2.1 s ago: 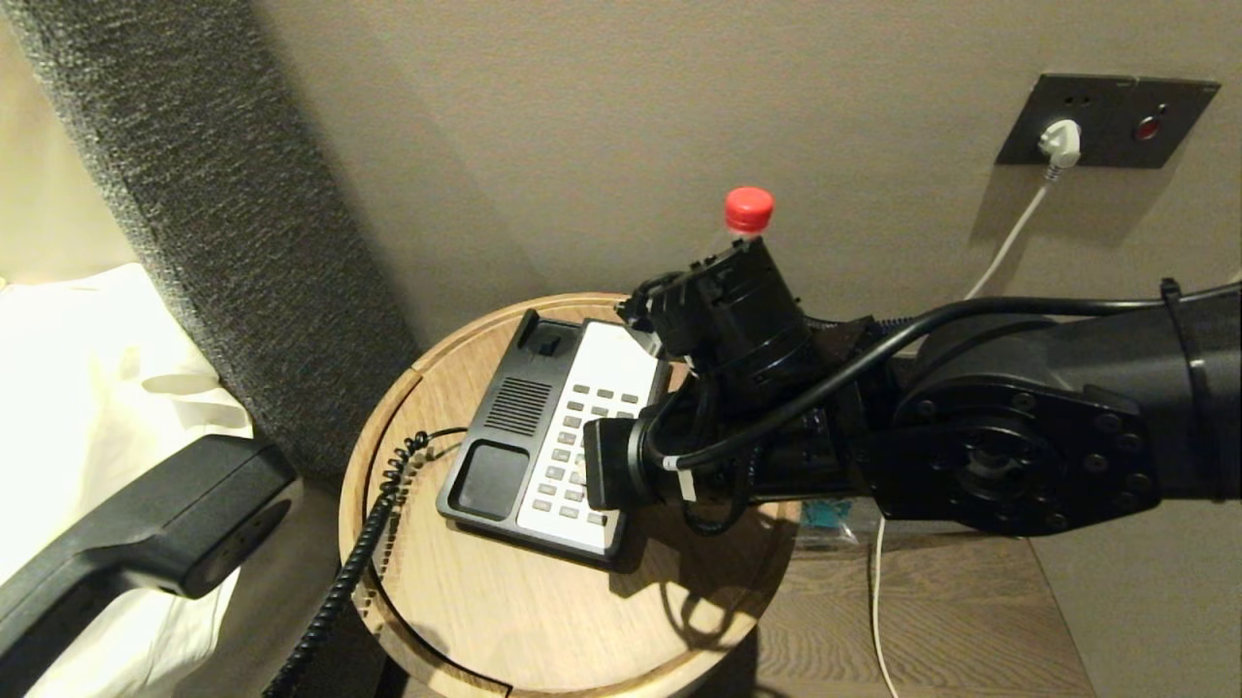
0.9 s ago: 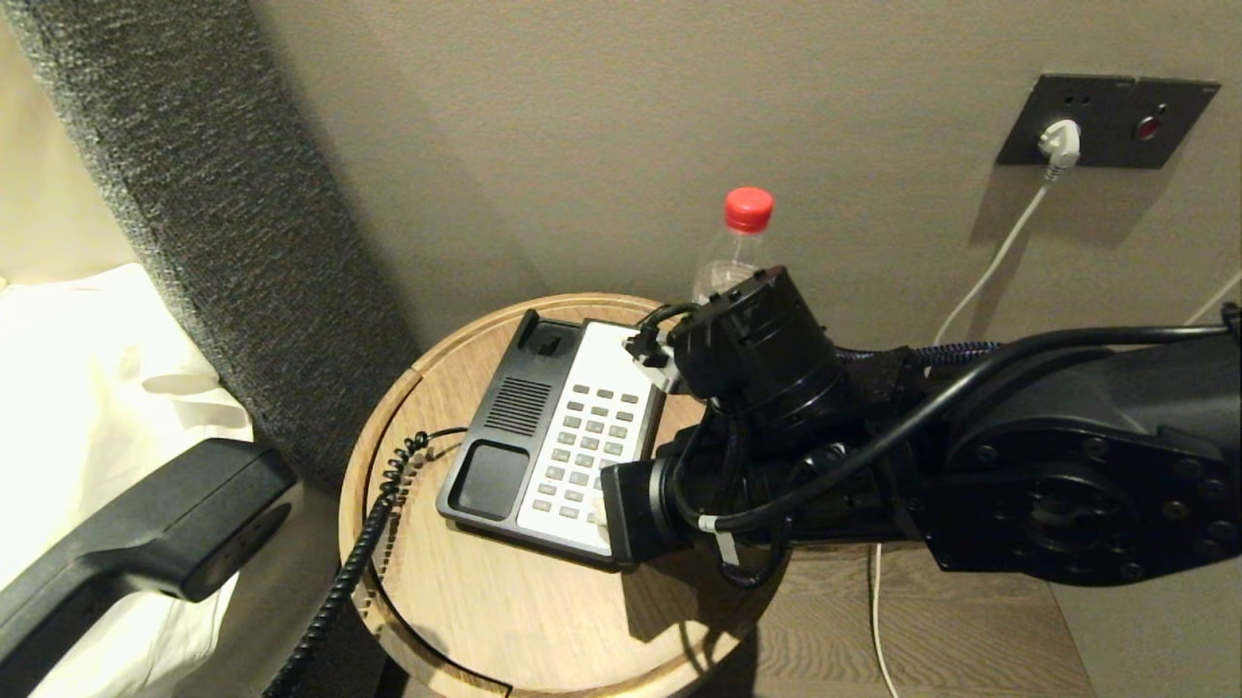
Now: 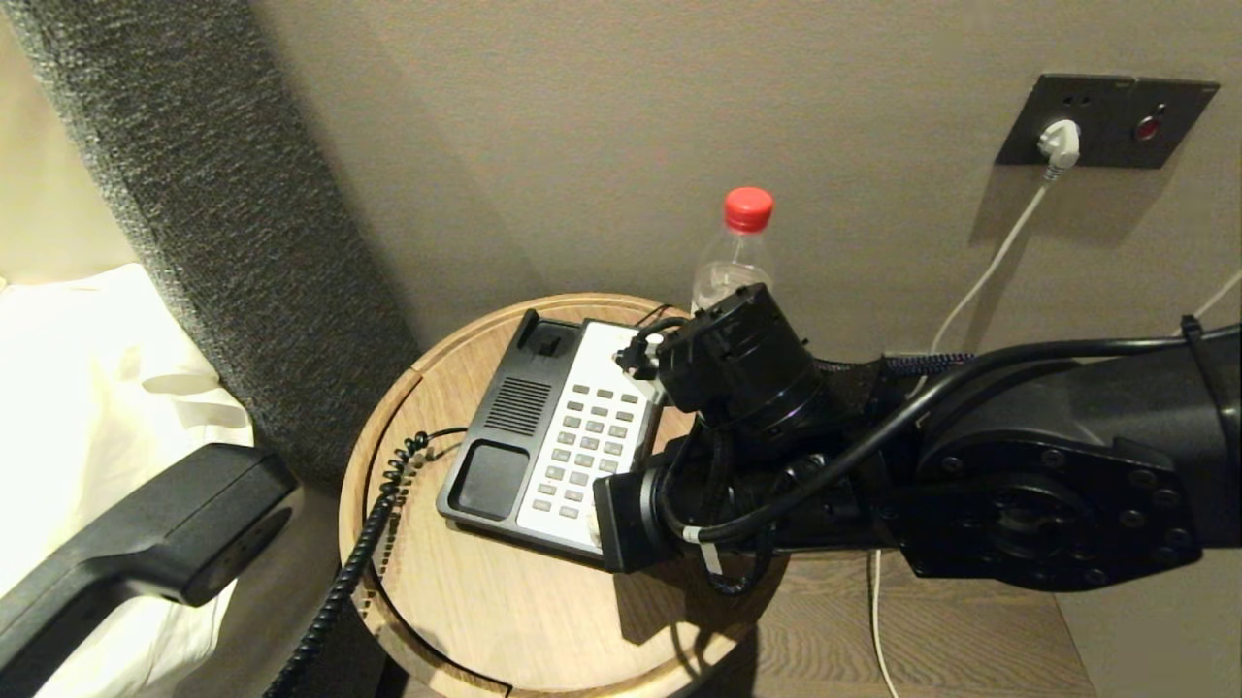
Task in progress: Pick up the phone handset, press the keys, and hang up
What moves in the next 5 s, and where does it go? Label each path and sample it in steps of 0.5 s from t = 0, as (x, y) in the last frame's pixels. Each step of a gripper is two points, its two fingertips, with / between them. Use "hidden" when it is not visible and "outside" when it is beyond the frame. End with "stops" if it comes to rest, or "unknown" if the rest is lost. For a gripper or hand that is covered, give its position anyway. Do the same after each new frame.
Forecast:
black phone handset: (35, 646) (49, 647) (89, 641) (186, 619) (260, 583) (299, 552) (344, 528) (348, 519) (353, 511) (386, 479) (451, 422)
robot's left gripper: outside outside outside (165, 667)/(163, 680) (220, 604)/(236, 605) (265, 559)/(296, 561) (328, 500)/(366, 503) (306, 495)/(343, 495) (285, 489)/(321, 485) (378, 432)/(419, 436) (432, 381)/(472, 384)
robot's right gripper: (599, 518)/(602, 517) (603, 503)/(605, 502) (616, 476)/(618, 475) (656, 436)/(658, 436) (682, 439)/(685, 439) (707, 462)/(709, 462) (728, 456)/(730, 456) (706, 462)/(708, 462) (691, 475)/(693, 474) (721, 457)/(724, 457) (746, 451)/(749, 451)

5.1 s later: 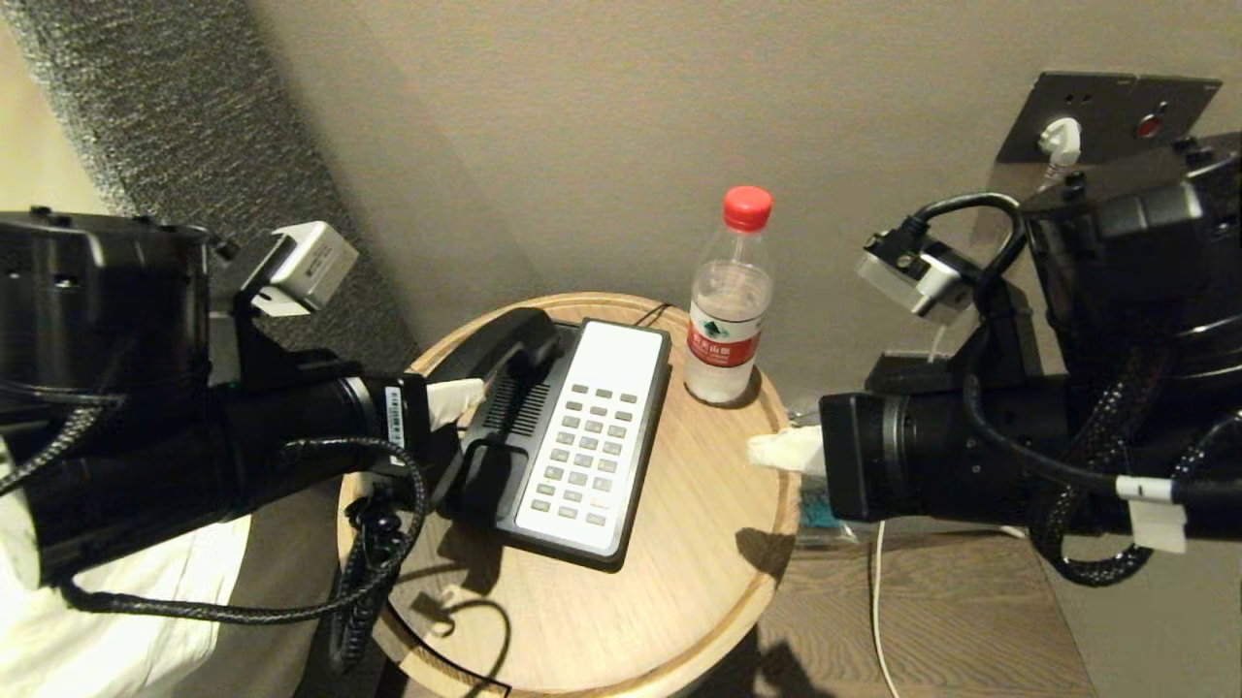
black phone handset: (460, 415) (489, 408) (501, 407) (505, 405) (510, 408) stops
robot's left gripper: (436, 383)/(476, 386) (462, 376)/(501, 379) (472, 401)/(511, 404) (481, 398)/(518, 402) (480, 403)/(528, 409) (458, 398)/(539, 407) (428, 388)/(494, 392) (373, 366)/(377, 366) (306, 353)/(310, 352) (294, 349)/(298, 348) (295, 360)/(299, 359)
robot's right gripper: (751, 450)/(753, 450) (780, 448)/(782, 448) (789, 445)/(792, 445) (795, 451)/(797, 451) (797, 453)/(799, 453) (798, 461)/(800, 460) (796, 472)/(798, 472) (735, 481)/(737, 480) (650, 505)/(652, 504) (626, 505)/(629, 504) (615, 511)/(617, 511)

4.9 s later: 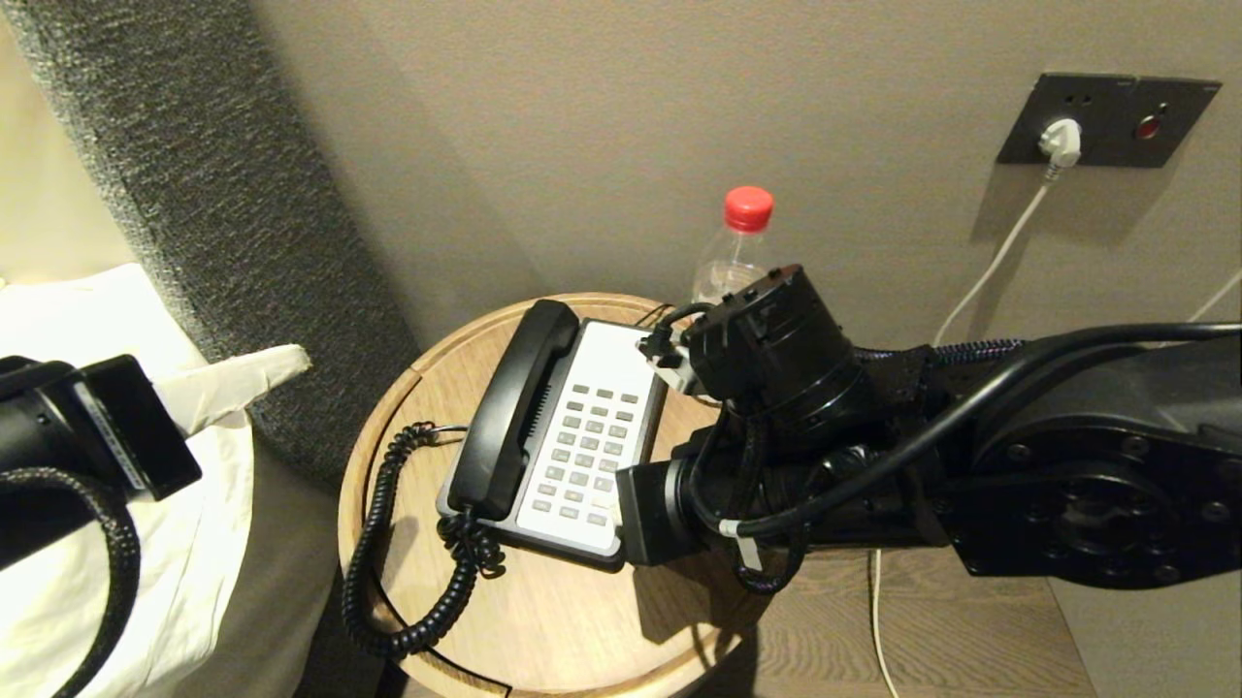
robot's left gripper: (294, 356)/(298, 354) (294, 363)/(297, 362) (291, 366)/(295, 365) (291, 374)/(294, 373) (291, 390)/(295, 389) (290, 395)/(294, 394) (289, 397)/(293, 396) (289, 406)/(293, 406) (274, 441)/(278, 440) (223, 461)/(227, 459) (118, 511)/(123, 508)
robot's right gripper: (617, 509)/(620, 508) (604, 512)/(606, 511) (596, 517)/(598, 516) (597, 522)/(599, 521) (598, 514)/(601, 513) (596, 509)/(599, 508) (597, 517)/(600, 516) (601, 518)/(603, 517) (626, 478)/(629, 478) (693, 411)/(696, 411) (861, 324)/(863, 326)

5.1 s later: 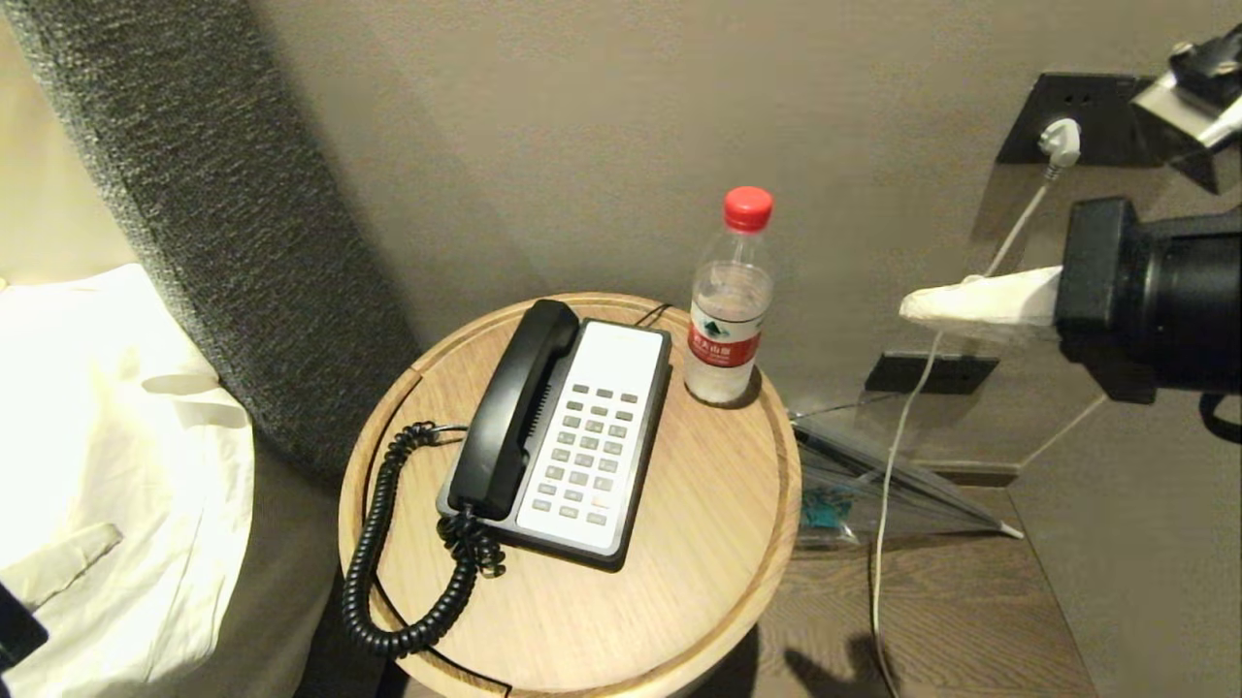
robot's left gripper: (89, 534)/(94, 531) (13, 635)/(18, 631) outside outside outside outside outside outside outside outside outside
robot's right gripper: (905, 309)/(907, 310) (1075, 299)/(1076, 301) outside outside outside outside outside outside outside stops

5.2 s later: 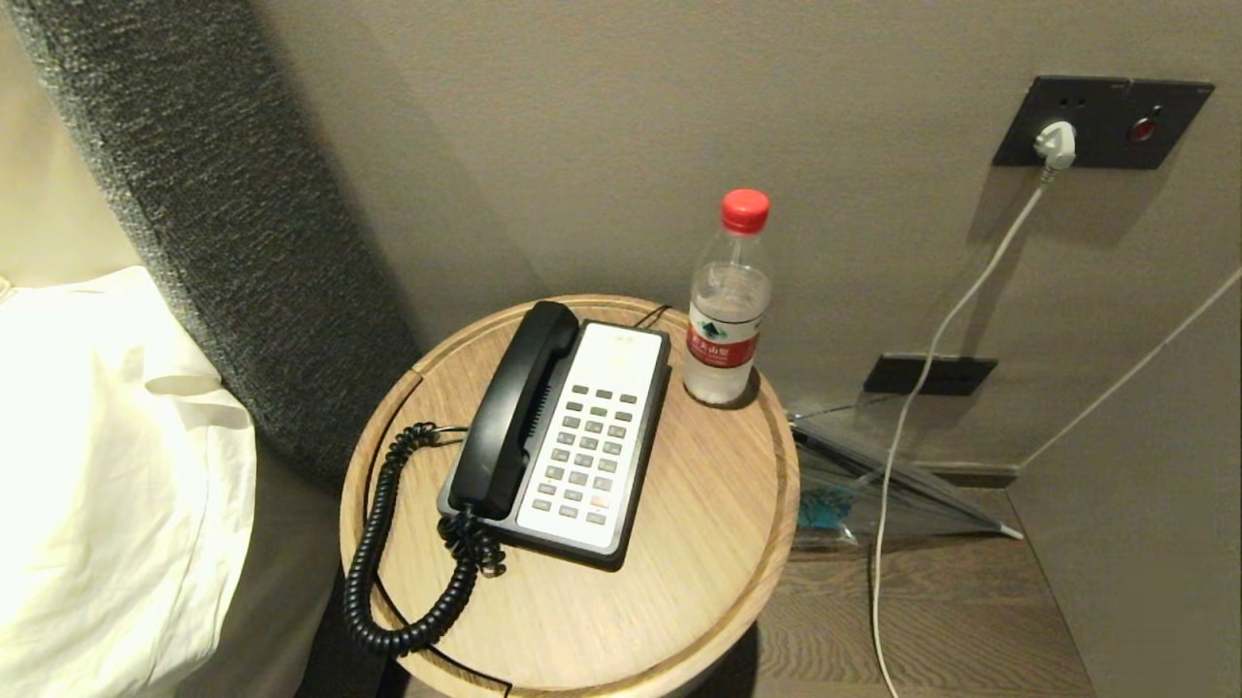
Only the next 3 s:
black phone handset: (514, 409) (516, 411) (526, 421) (536, 432) (544, 443) stops

